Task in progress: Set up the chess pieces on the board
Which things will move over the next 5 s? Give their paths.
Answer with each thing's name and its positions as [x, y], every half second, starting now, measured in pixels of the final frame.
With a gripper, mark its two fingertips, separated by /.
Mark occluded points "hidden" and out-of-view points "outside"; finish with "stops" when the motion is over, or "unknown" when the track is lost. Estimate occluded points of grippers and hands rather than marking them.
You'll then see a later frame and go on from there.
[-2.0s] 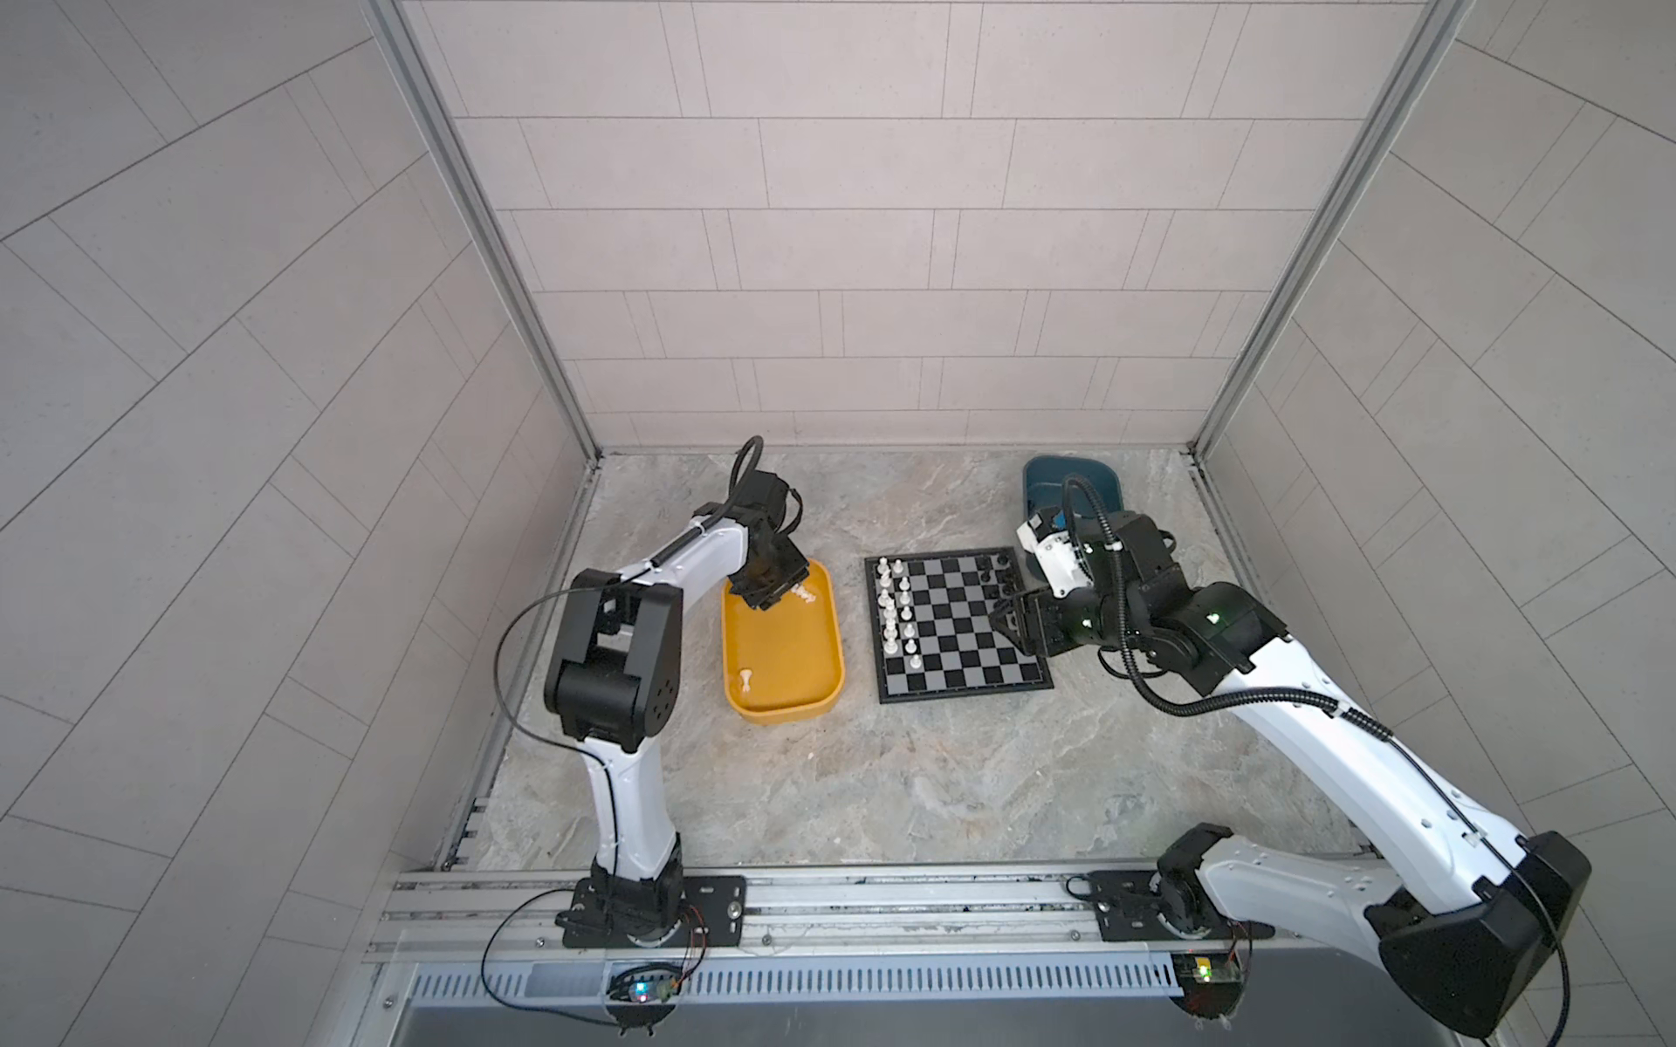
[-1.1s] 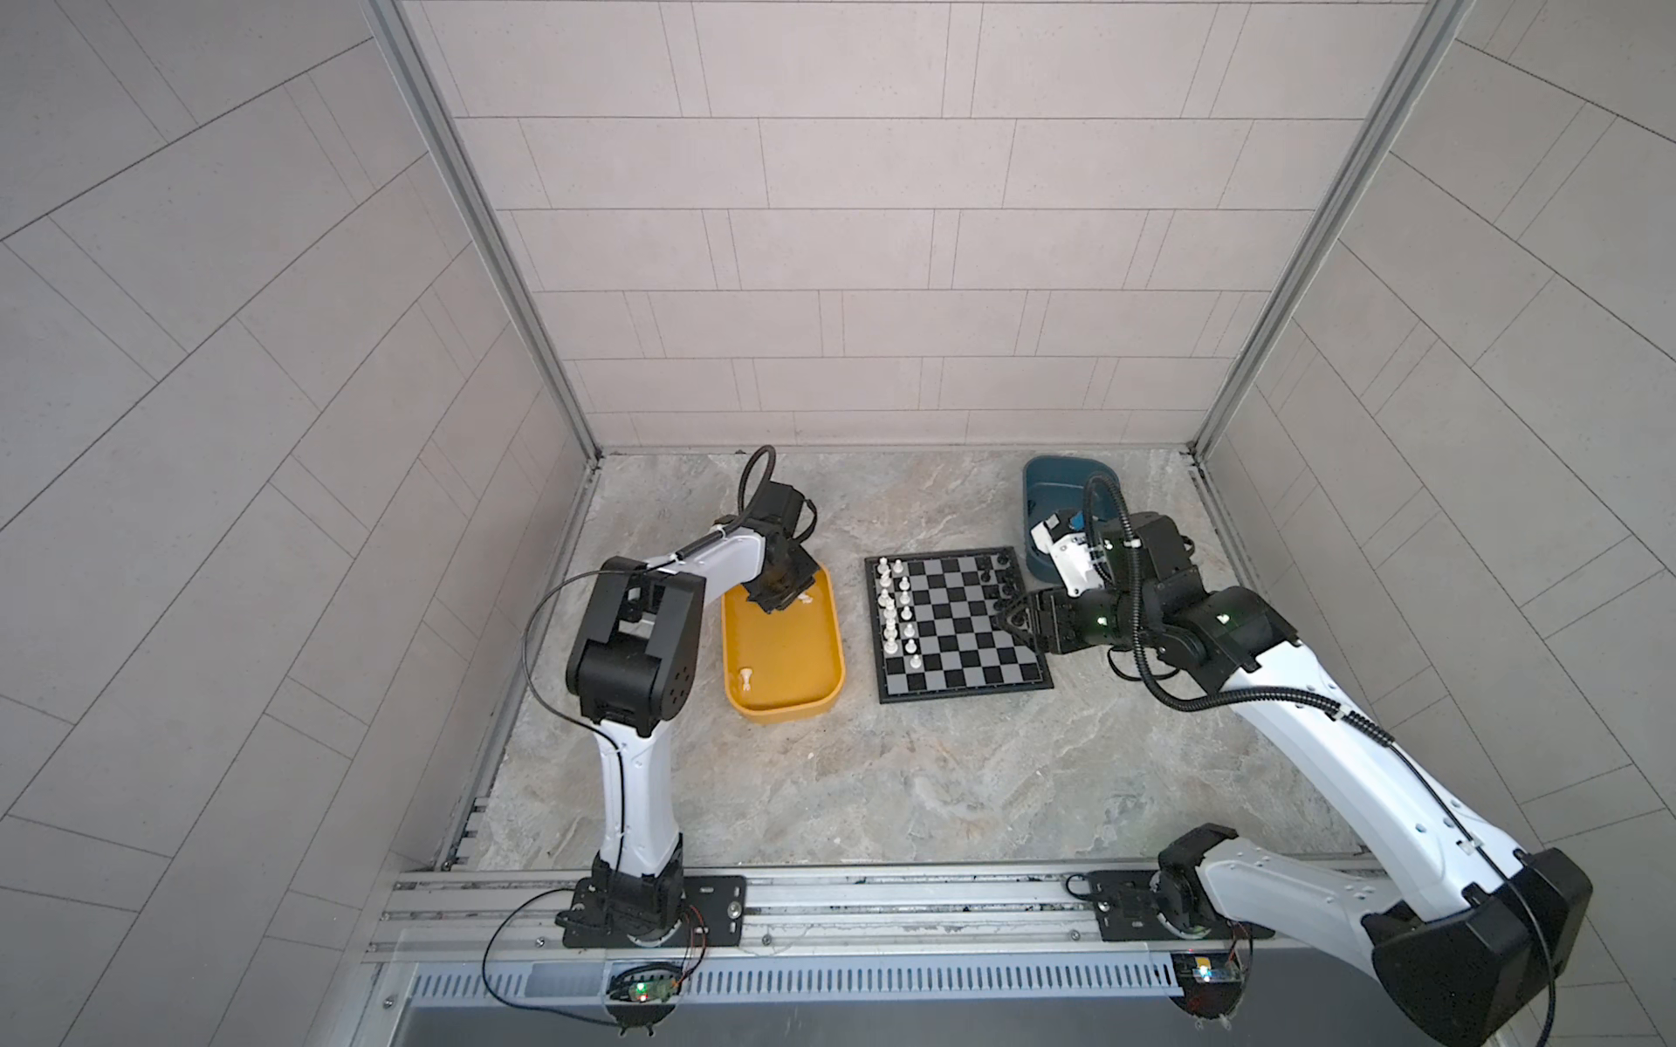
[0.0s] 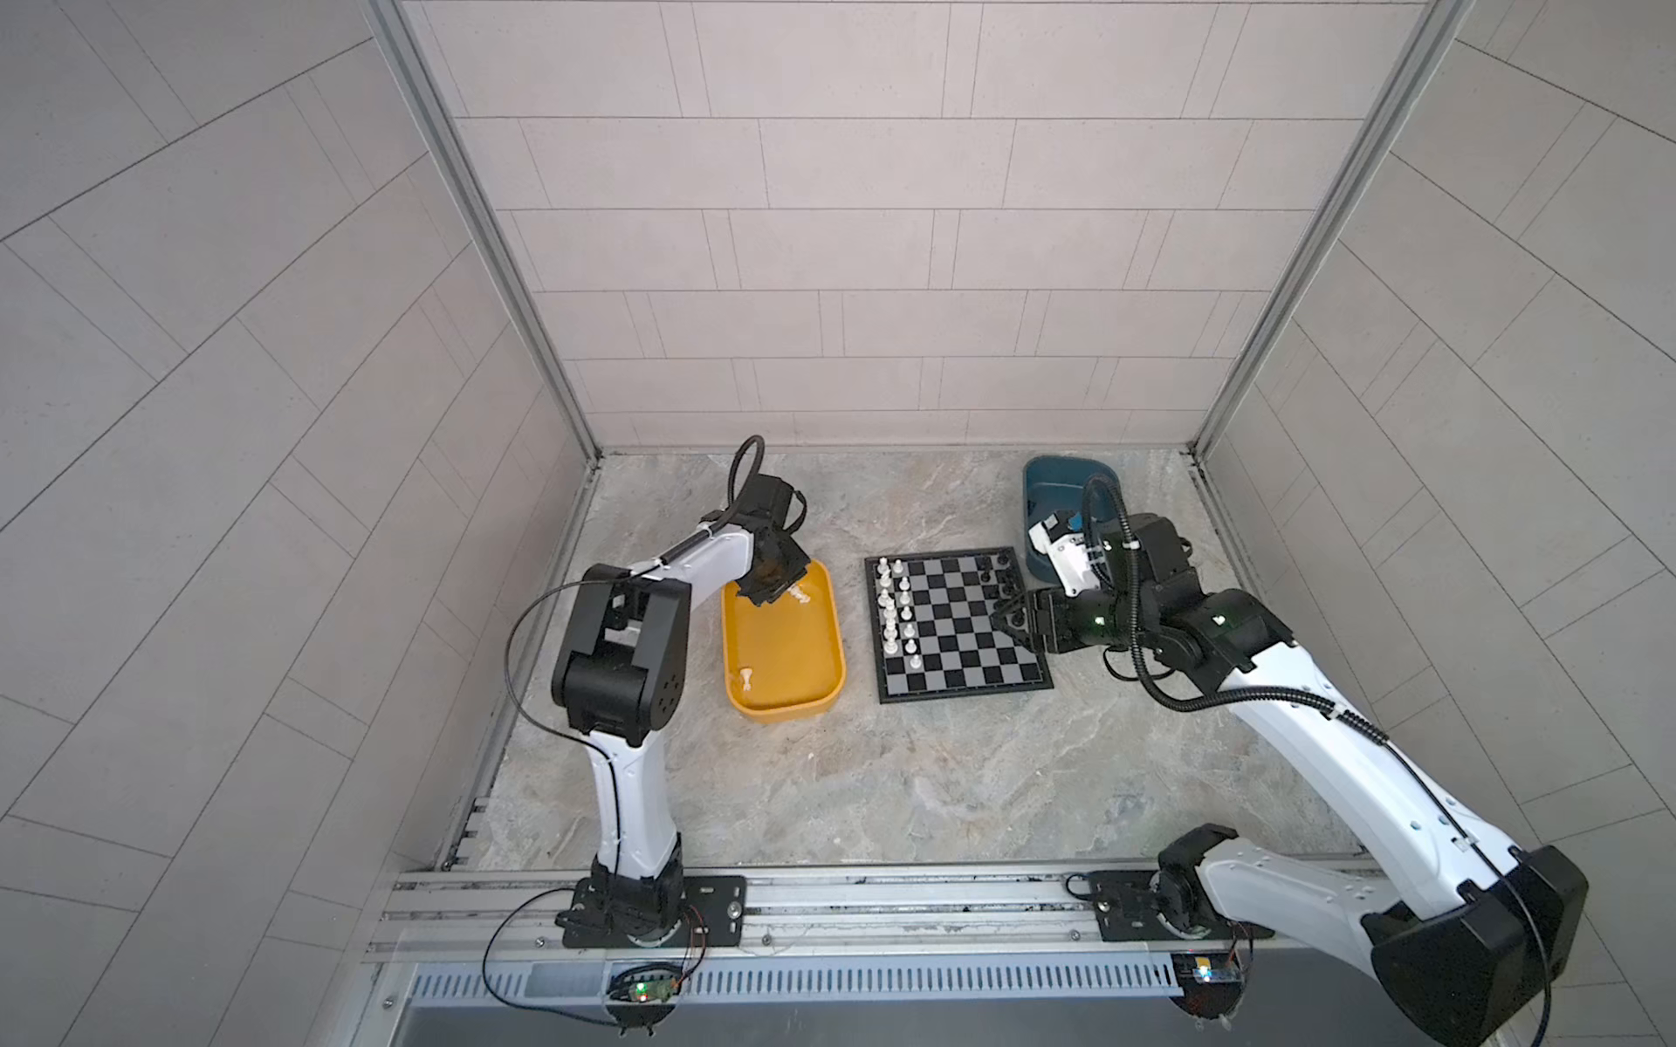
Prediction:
white chess piece: [793, 592] [793, 592] [790, 596] [783, 605] hidden hidden [917, 681] stops
left gripper: [772, 602]/[793, 584] [772, 603]/[793, 585] [774, 606]/[792, 591] [778, 607]/[788, 599] [778, 605]/[788, 599] [846, 641]/[856, 637] [914, 678]/[924, 675] [913, 677]/[926, 676] [910, 674]/[933, 681] [872, 642]/[900, 644] [815, 606]/[844, 596]
right gripper: [1003, 628]/[998, 605] [1003, 628]/[998, 605] [1003, 628]/[998, 605] [1003, 627]/[998, 604] [1003, 624]/[998, 600] [1021, 635]/[1016, 612] [1040, 647]/[1035, 626] [1042, 647]/[1037, 626] [1042, 647]/[1037, 626] [1039, 639]/[1034, 619] [1024, 629]/[1019, 608]

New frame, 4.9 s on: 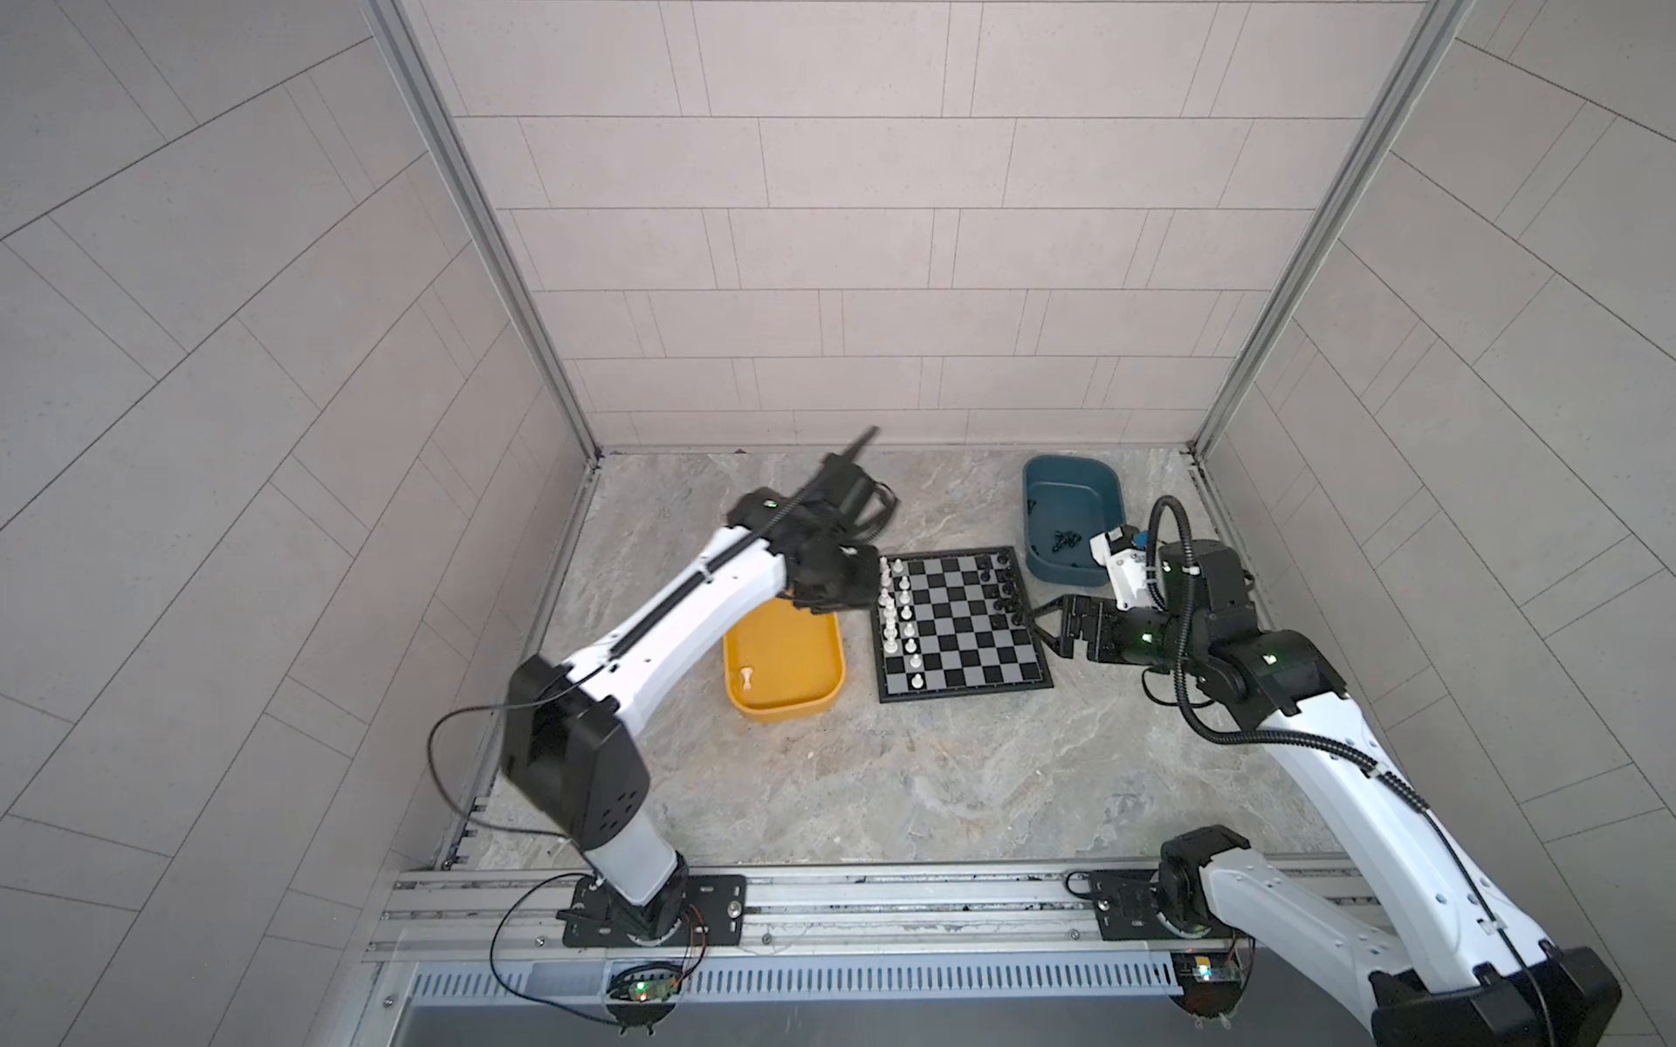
white chess piece: hidden [804, 597] [803, 597] [800, 597] [796, 597] [790, 591] [788, 589] [786, 591] [784, 578] [812, 566] [822, 560]
left gripper: [828, 605]/[856, 599] [782, 611]/[811, 587] [777, 604]/[802, 579] [783, 603]/[805, 582] [786, 602]/[804, 586] [777, 598]/[796, 580] [775, 594]/[793, 578] [777, 594]/[789, 585] [776, 581]/[784, 573] [804, 570]/[808, 560] [817, 565]/[817, 555]
right gripper: [1034, 631]/[1029, 610] [995, 623]/[992, 602] [987, 619]/[984, 598] [994, 616]/[992, 596] [1000, 615]/[997, 594] [1000, 617]/[998, 596] [1000, 618]/[998, 597] [998, 618]/[996, 597] [988, 614]/[985, 593] [883, 614]/[878, 597] [819, 578]/[817, 565]

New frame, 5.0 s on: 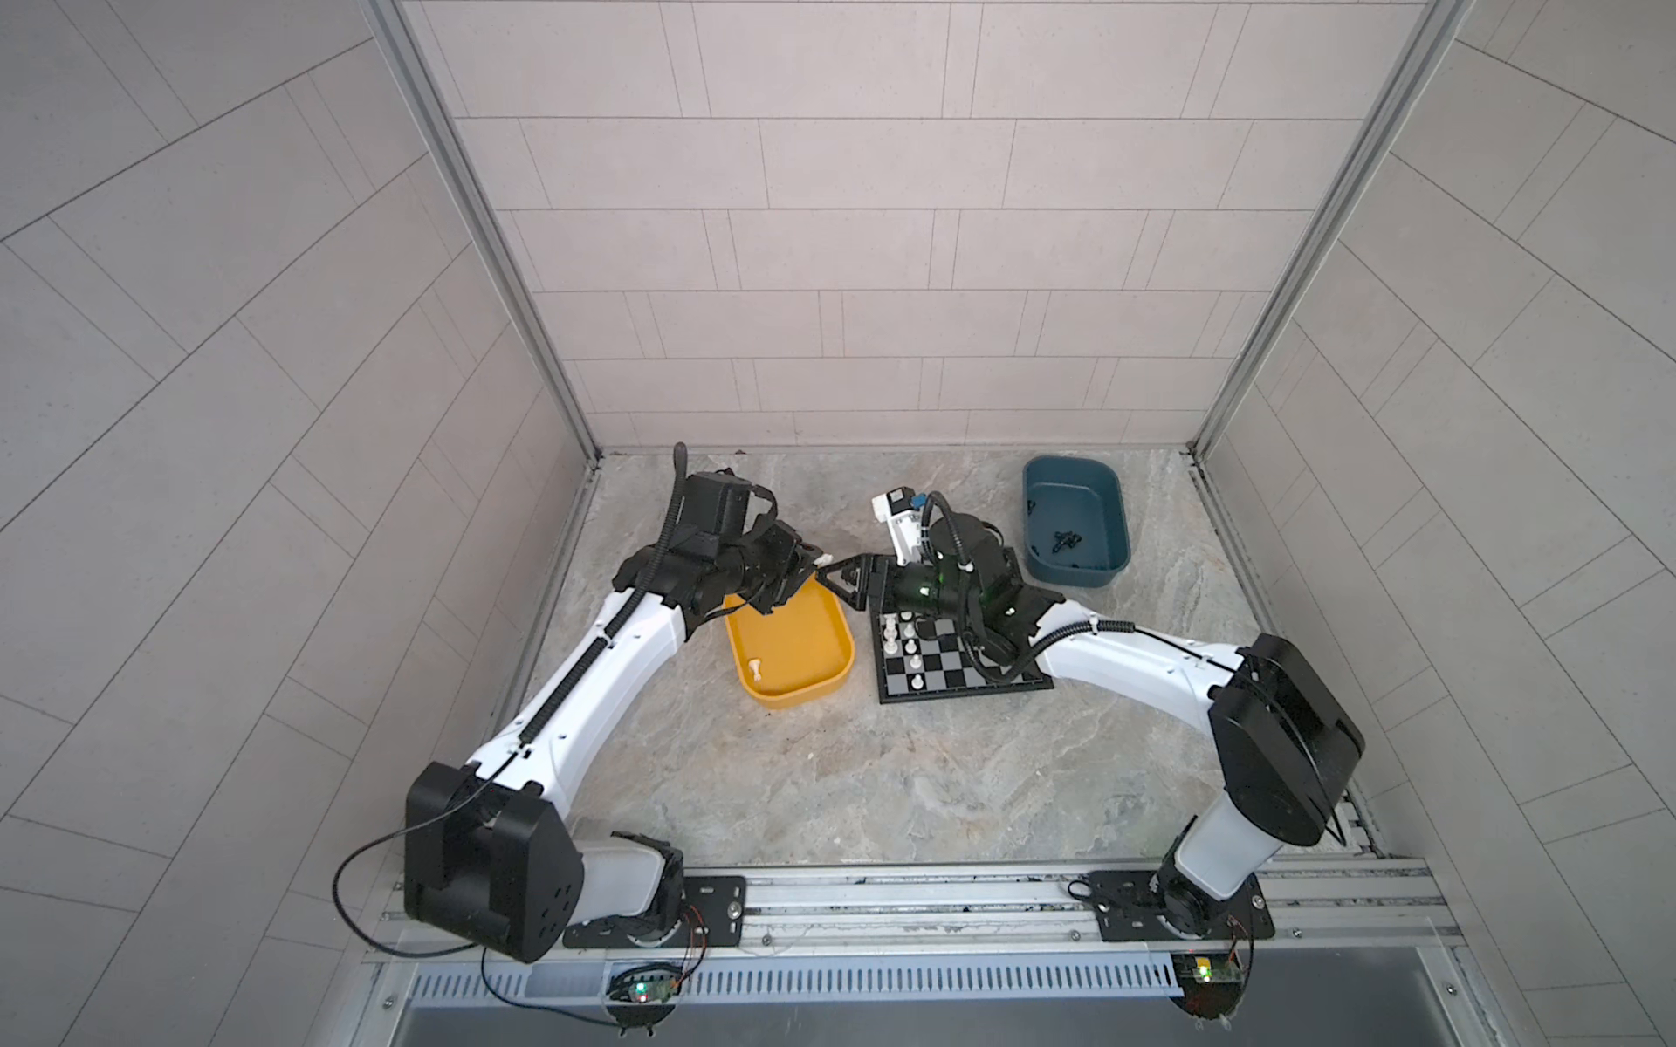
white chess piece: [822, 560] hidden hidden hidden hidden hidden hidden hidden hidden [893, 665] [893, 665]
left gripper: [817, 565]/[817, 555] [817, 565]/[819, 555] [801, 583]/[802, 566] [778, 610]/[775, 583] [754, 637]/[747, 599] [740, 648]/[732, 605] [731, 651]/[723, 605] [729, 652]/[721, 605] [730, 652]/[722, 605] [727, 647]/[723, 602] [713, 628]/[721, 593]
right gripper: [820, 578]/[817, 565] [816, 571]/[815, 561] [831, 590]/[832, 582] [855, 622]/[860, 615] [880, 654]/[887, 649] [888, 665]/[896, 660] [888, 665]/[898, 662] [886, 663]/[899, 659] [882, 659]/[900, 655] [875, 655]/[896, 650] [857, 649]/[877, 643]

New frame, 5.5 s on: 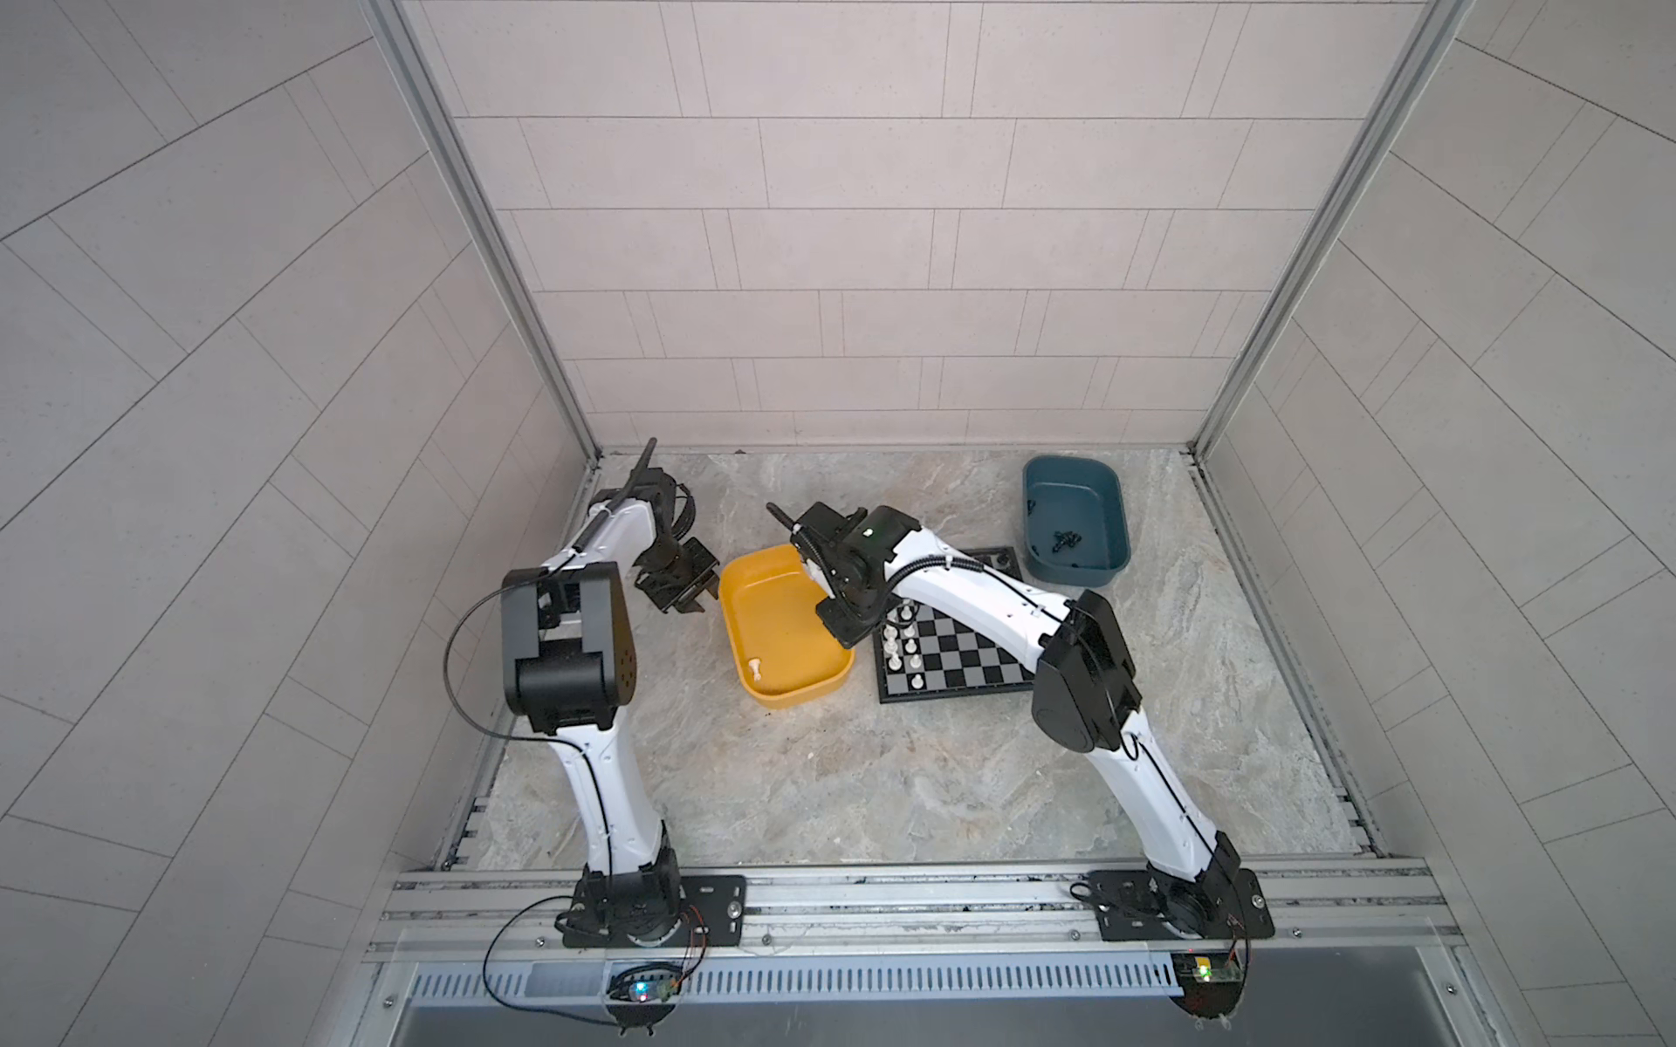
yellow plastic tray: [786, 626] [786, 626] [788, 623] [780, 623] [776, 623] [772, 623] [761, 627] [739, 637] stops
white chess piece: [754, 667] [754, 667] [757, 665] [752, 662] [743, 658] [735, 654] [723, 648] [704, 640] [697, 639] [697, 636] hidden
left gripper: [699, 610]/[720, 584] [702, 599]/[723, 573] [702, 602]/[723, 576] [702, 584]/[723, 563] [698, 579]/[719, 559] [694, 574]/[715, 555] [701, 572]/[723, 554] [726, 577]/[751, 558] [710, 552]/[746, 521] [678, 652]/[699, 618] [682, 647]/[701, 628]
right gripper: [841, 644]/[859, 636] [814, 678]/[833, 670] [835, 639]/[854, 631] [814, 654]/[833, 649] [827, 663]/[846, 658] [841, 672]/[859, 667] [826, 685]/[844, 680] [769, 704]/[787, 699] [770, 720]/[788, 712] [896, 678]/[888, 660] [917, 676]/[911, 656]

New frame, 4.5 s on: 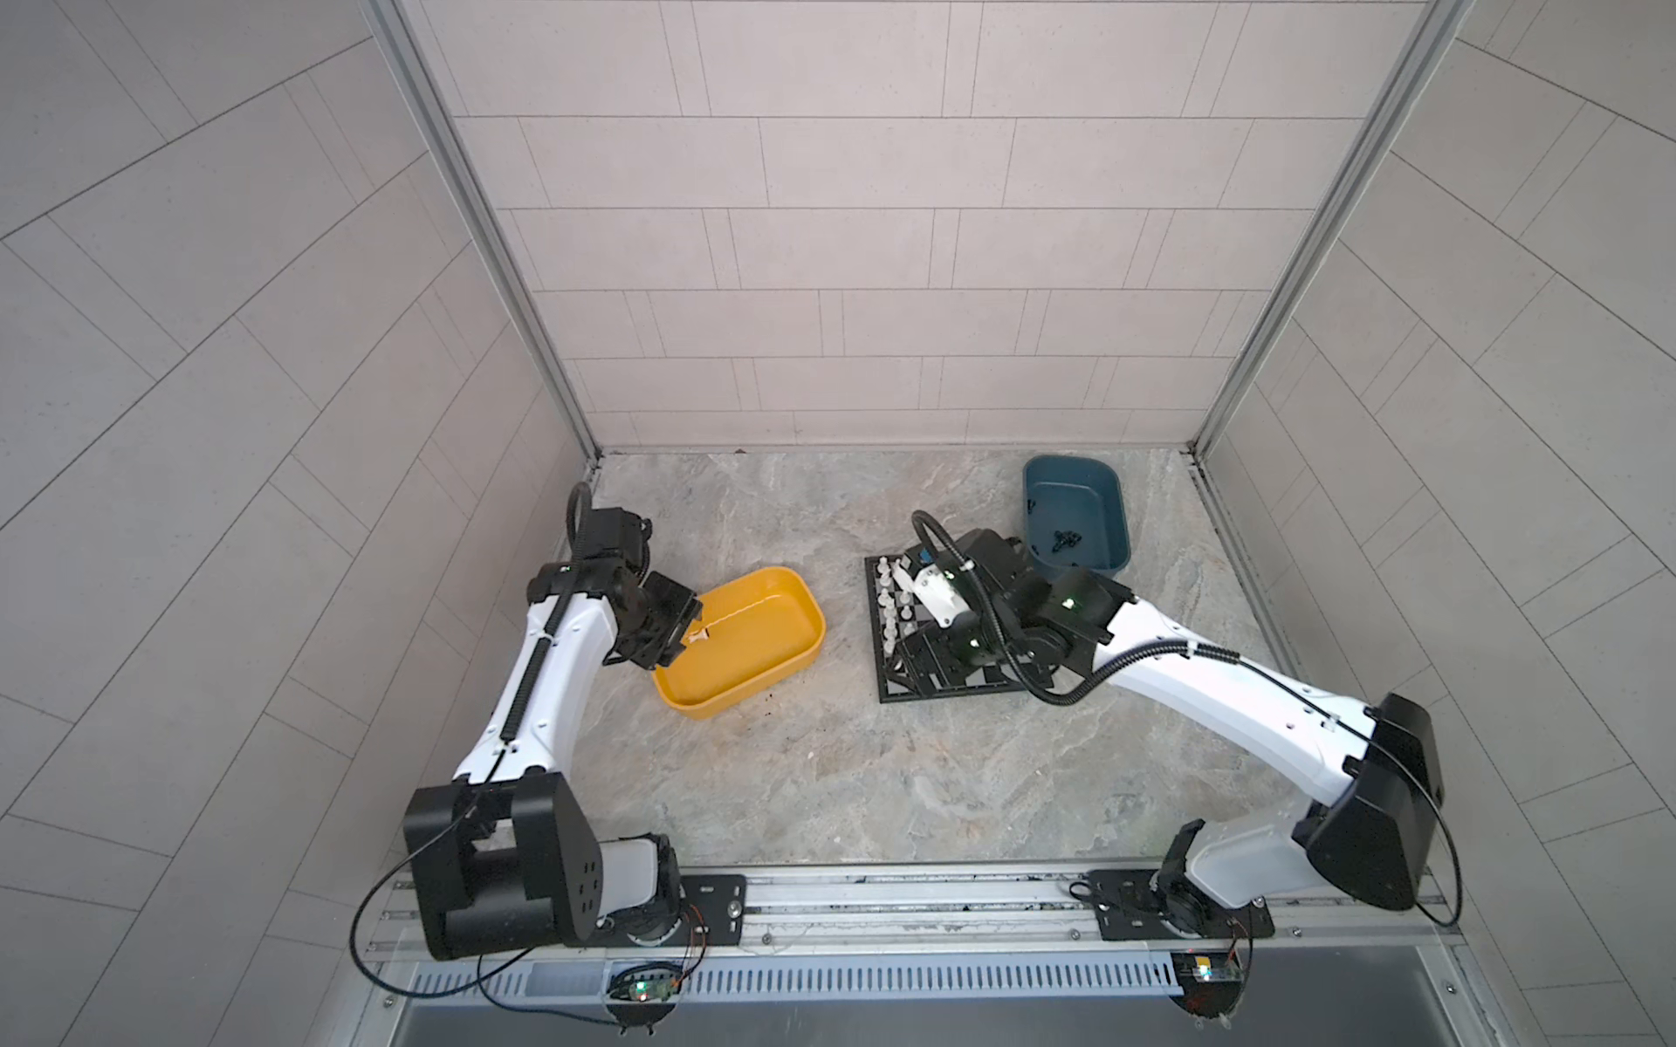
left gripper: [678, 652]/[699, 618] [682, 647]/[701, 628] [685, 643]/[703, 633] [688, 642]/[706, 633] [685, 643]/[704, 637] [675, 636]/[696, 633] [671, 633]/[692, 631] [670, 638]/[691, 633] [670, 641]/[687, 633] [673, 641]/[684, 636] [697, 601]/[706, 594]
right gripper: [896, 678]/[888, 660] [917, 676]/[911, 656] [934, 674]/[929, 653] [944, 669]/[939, 648] [950, 669]/[944, 648] [951, 670]/[945, 649] [951, 670]/[945, 649] [951, 670]/[945, 649] [951, 670]/[945, 649] [951, 670]/[945, 649] [961, 639]/[958, 618]

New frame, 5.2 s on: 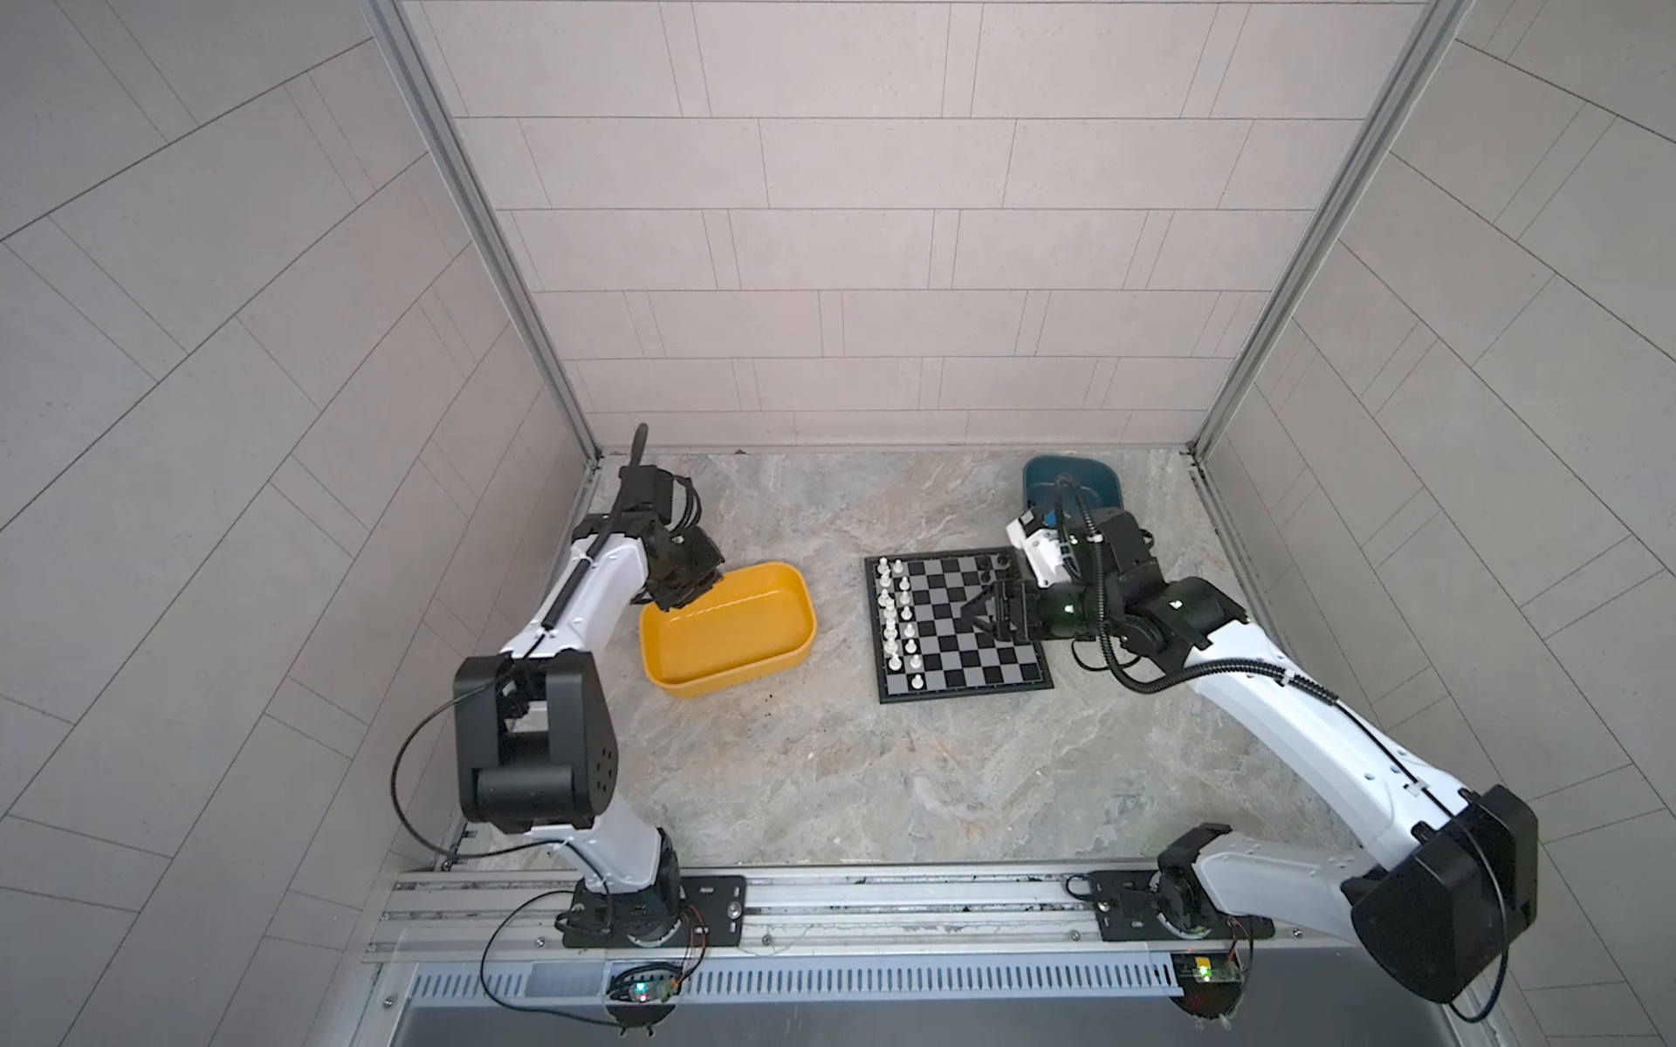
white chess piece: hidden [883, 531] hidden hidden [918, 569] [917, 571] hidden hidden hidden hidden hidden
left gripper: [710, 581]/[717, 573] [877, 544]/[880, 534] [906, 563]/[906, 555] [908, 567]/[908, 560] [918, 577]/[916, 566] [917, 580]/[913, 567] [915, 584]/[910, 562] [868, 599]/[863, 567] [805, 616]/[800, 577] [777, 649]/[769, 606] [775, 660]/[767, 615]
right gripper: [966, 623]/[964, 602] [985, 550]/[982, 531] [901, 565]/[898, 550] [901, 570]/[898, 557] [908, 562]/[905, 549] [906, 567]/[904, 555] [906, 571]/[904, 562] [906, 608]/[907, 601] [906, 658]/[912, 654] [887, 688]/[896, 685] [885, 691]/[896, 688]

